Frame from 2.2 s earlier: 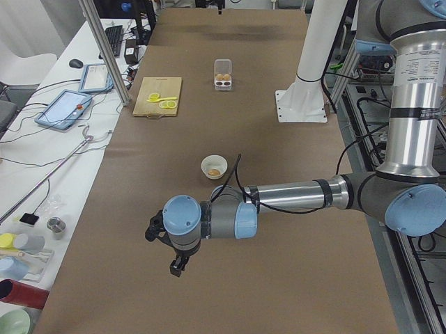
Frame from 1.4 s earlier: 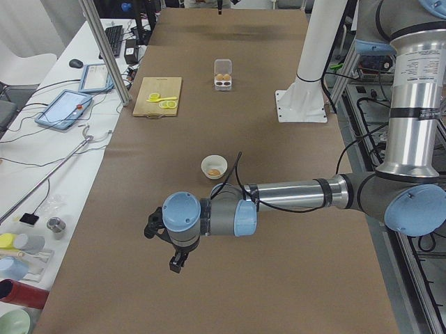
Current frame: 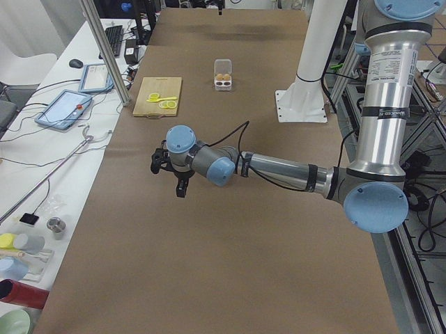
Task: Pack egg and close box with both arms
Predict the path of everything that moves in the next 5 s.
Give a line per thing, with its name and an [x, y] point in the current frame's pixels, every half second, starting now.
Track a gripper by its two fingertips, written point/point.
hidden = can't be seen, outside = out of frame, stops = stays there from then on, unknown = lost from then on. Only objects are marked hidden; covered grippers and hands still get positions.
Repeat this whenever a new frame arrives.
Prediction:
robot's left gripper: [183, 193]/[188, 172] [187, 175]/[190, 156] [195, 168]/[197, 151] [203, 170]/[204, 154] [206, 171]/[208, 155] [208, 173]/[210, 157] [210, 176]/[212, 160] stops

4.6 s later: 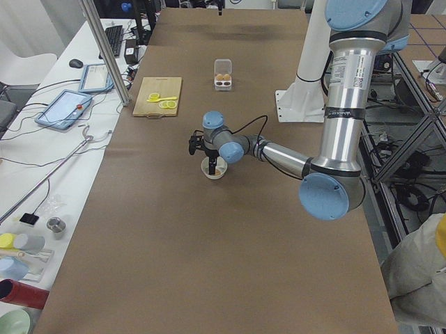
brown egg: [216, 171] [217, 170] [218, 168] [219, 167] [219, 166] [218, 165] [217, 163] [216, 159] [211, 147] [207, 134] [208, 120]
robot's left gripper: [212, 174]/[214, 159] [213, 175]/[215, 160] [213, 174]/[215, 161] [214, 174]/[216, 162] [215, 173]/[217, 162] [215, 171]/[217, 163] [216, 169]/[217, 161] [217, 163]/[219, 156] [214, 158]/[215, 150] [207, 141]/[208, 133] [202, 125]/[203, 118]

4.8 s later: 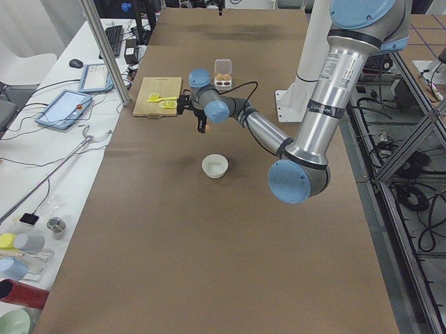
brown egg: [205, 127] [211, 113] [218, 100] [222, 93] [225, 87] [228, 81] [228, 77] [227, 74] [226, 75] [223, 78] [221, 81]
robot's left gripper: [203, 133]/[205, 125] [205, 119]/[207, 111] [216, 104]/[218, 97] [223, 95]/[225, 88] [227, 90]/[228, 83] [228, 83]/[229, 76] [228, 81]/[229, 74] [228, 78]/[229, 71] [225, 76]/[226, 70] [219, 79]/[221, 73] [218, 83]/[220, 77]

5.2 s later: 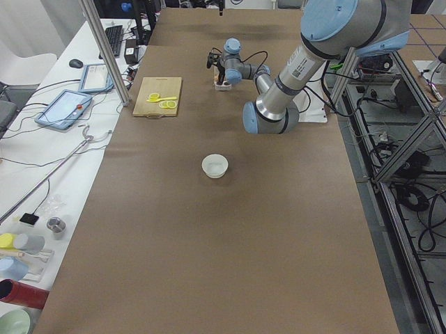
robot's left gripper: [219, 83]/[220, 77] [220, 84]/[222, 77] [221, 84]/[223, 75] [220, 81]/[223, 70] [214, 88]/[218, 75] [209, 96]/[214, 82] [199, 114]/[206, 99] [194, 139]/[203, 123] [198, 168]/[208, 151] [200, 199]/[211, 181] [197, 213]/[208, 192]

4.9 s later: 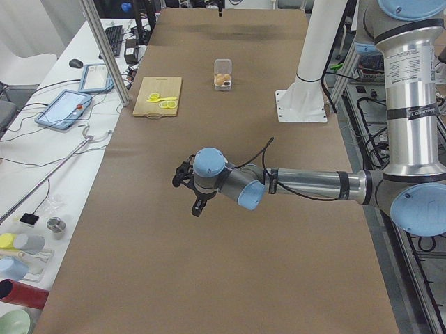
robot's left gripper: [198, 211]/[209, 191] [186, 214]/[197, 192] [181, 212]/[193, 190] stops
robot's right gripper: [221, 17]/[221, 12] [221, 18]/[221, 12] [219, 18]/[219, 13] [215, 21]/[214, 20] [213, 25]/[213, 25] [209, 31]/[209, 31] [210, 40]/[210, 40] [213, 50]/[213, 50] [215, 56]/[215, 56] [218, 63]/[218, 63] [218, 66]/[218, 66]

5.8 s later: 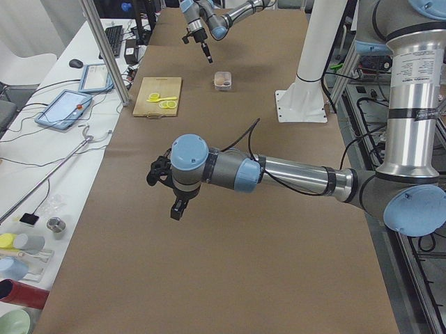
robot's left gripper: [179, 214]/[191, 191] [181, 216]/[192, 193] [183, 218]/[194, 194] [183, 218]/[194, 195] [184, 219]/[195, 196] [184, 220]/[195, 196] [184, 219]/[195, 196] [184, 218]/[195, 195] [188, 222]/[198, 198] [191, 226]/[200, 202] [172, 227]/[182, 203]
robot's right gripper: [211, 64]/[211, 63] [205, 54]/[205, 53] [201, 43]/[203, 41] [204, 31]/[205, 28] [215, 25]/[215, 20] [215, 15]/[217, 10] [213, 7]/[216, 1] stops

